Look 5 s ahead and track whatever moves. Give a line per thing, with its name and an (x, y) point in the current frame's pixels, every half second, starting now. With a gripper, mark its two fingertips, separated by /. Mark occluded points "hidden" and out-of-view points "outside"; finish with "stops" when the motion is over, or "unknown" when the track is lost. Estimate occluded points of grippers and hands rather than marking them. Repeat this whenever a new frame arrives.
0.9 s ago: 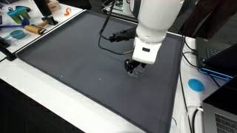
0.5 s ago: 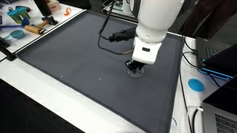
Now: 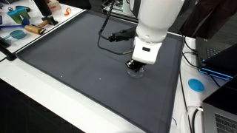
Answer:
gripper: (135, 71)/(136, 71) (135, 71)/(136, 71) (132, 72)/(141, 69) (131, 68)/(148, 62) (137, 58)/(158, 54) (148, 49)/(169, 47) (150, 46)/(169, 46) (151, 46)/(168, 47) (150, 52)/(166, 52) (150, 55)/(166, 55) (150, 56)/(166, 56)

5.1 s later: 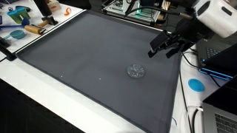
gripper: (149, 56)/(166, 57) (145, 55)/(163, 57) (136, 51)/(159, 55) (125, 50)/(153, 56) (122, 52)/(145, 57) (120, 53)/(138, 58) (120, 52)/(136, 57) (122, 50)/(138, 54) (125, 48)/(142, 51) (127, 44)/(147, 48) (129, 35)/(151, 40)

